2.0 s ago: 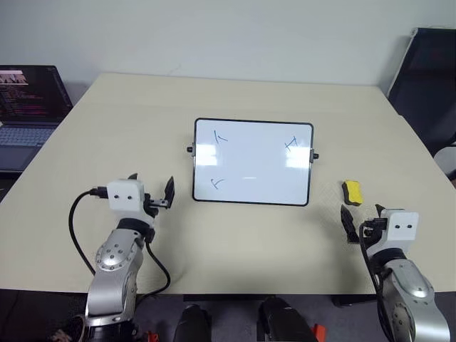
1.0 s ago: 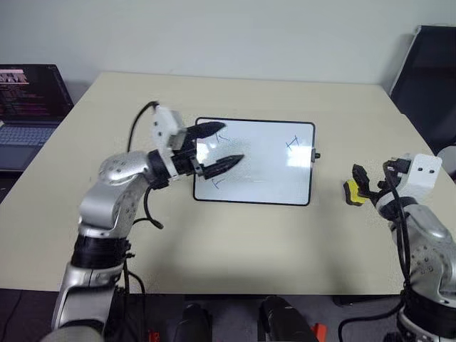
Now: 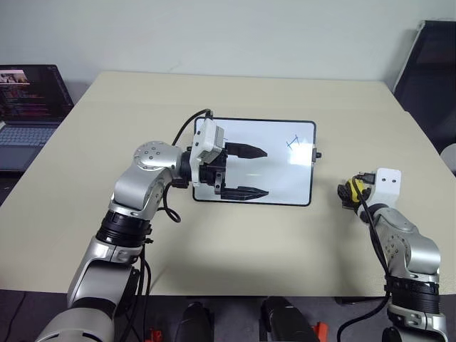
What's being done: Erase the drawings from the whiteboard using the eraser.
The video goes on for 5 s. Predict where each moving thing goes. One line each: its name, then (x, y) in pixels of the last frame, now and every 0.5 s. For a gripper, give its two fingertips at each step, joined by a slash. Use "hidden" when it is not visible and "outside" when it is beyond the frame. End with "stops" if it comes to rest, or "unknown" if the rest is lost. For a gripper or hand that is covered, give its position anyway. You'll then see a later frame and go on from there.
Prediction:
yellow and black eraser: (353, 193) (358, 192) (351, 191) (329, 172) (309, 153) (295, 152) (297, 152) (306, 140) (304, 140) (300, 155) (298, 143)
left gripper: (268, 155)/(269, 193) (264, 156)/(267, 193) (234, 158)/(249, 188) (231, 149)/(249, 177) (229, 145)/(250, 172) (229, 145)/(250, 170) (227, 148)/(248, 173) stops
right gripper: (339, 185)/(371, 183) (348, 184)/(366, 183) (341, 183)/(359, 182) (318, 167)/(337, 164) (298, 151)/(315, 145) (285, 152)/(300, 144) (287, 153)/(302, 145) (296, 142)/(311, 133) (294, 142)/(308, 132) (291, 157)/(304, 148) (288, 145)/(302, 135)

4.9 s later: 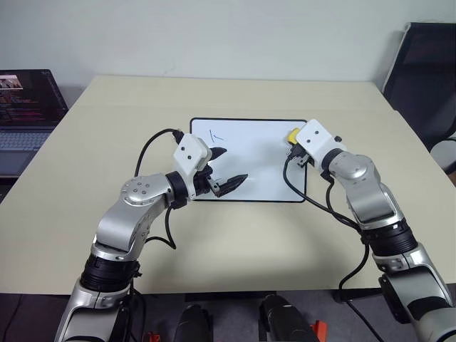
yellow and black eraser: (299, 140) (293, 155) (277, 149) (283, 144) (277, 149) (278, 172) (264, 168) (247, 151) (223, 136) (215, 133) (220, 138)
left gripper: (227, 150)/(249, 175) (227, 148)/(248, 173) (225, 150)/(247, 175) (222, 151)/(244, 175) (187, 153)/(211, 175) (163, 161)/(189, 178) (155, 159)/(184, 174) (155, 153)/(185, 168) (158, 150)/(188, 166) (166, 151)/(194, 169) (169, 152)/(196, 171)
right gripper: (289, 142)/(304, 133) (284, 157)/(296, 147) (268, 152)/(280, 141) (274, 147)/(287, 136) (265, 150)/(282, 141) (262, 170)/(281, 163) (248, 167)/(266, 158) (232, 151)/(249, 141) (212, 140)/(225, 127) (206, 138)/(217, 125) (212, 144)/(220, 130)

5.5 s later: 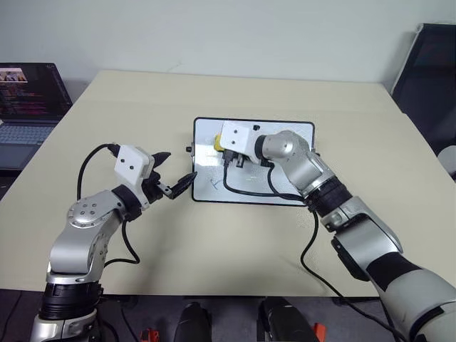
yellow and black eraser: (228, 145) (230, 143) (231, 138) (234, 137) (265, 177) (271, 198) (257, 194) (228, 183) (225, 172) (230, 177) (236, 160)
left gripper: (171, 153)/(197, 172) (173, 154)/(199, 173) (175, 155)/(201, 174) (163, 161)/(189, 179) (161, 179)/(184, 200) (160, 186)/(182, 208) (160, 188)/(182, 209) (172, 185)/(192, 208) stops
right gripper: (219, 150)/(226, 136) (221, 149)/(227, 135) (221, 144)/(229, 129) (220, 140)/(234, 126) (249, 178)/(266, 167) (255, 199)/(271, 187) (243, 196)/(256, 183) (220, 190)/(222, 174) (218, 180)/(219, 163) (224, 185)/(222, 168) (229, 167)/(231, 151)

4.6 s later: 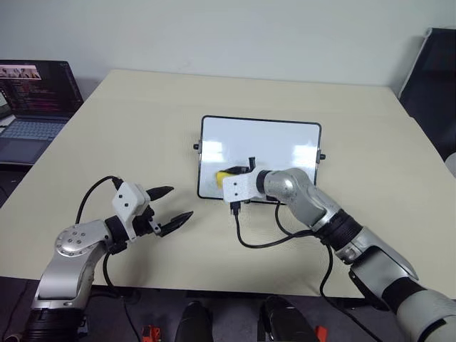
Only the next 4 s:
yellow and black eraser: (231, 179) (237, 155) (242, 135) (251, 138) (282, 129) (360, 202) (358, 202) (357, 203) (355, 205)
left gripper: (175, 187)/(194, 212) (175, 185)/(195, 209) (177, 181)/(197, 204) (190, 167)/(209, 192) (211, 155)/(228, 183) (263, 167)/(269, 200) (302, 190)/(300, 225) (258, 181)/(268, 207) (215, 171)/(236, 190)
right gripper: (225, 187)/(223, 170) (230, 162)/(233, 146) (234, 141)/(241, 126) (242, 142)/(252, 129) (270, 128)/(288, 120) (348, 194)/(368, 193) (348, 194)/(366, 193) (346, 195)/(372, 195) (344, 195)/(379, 197)

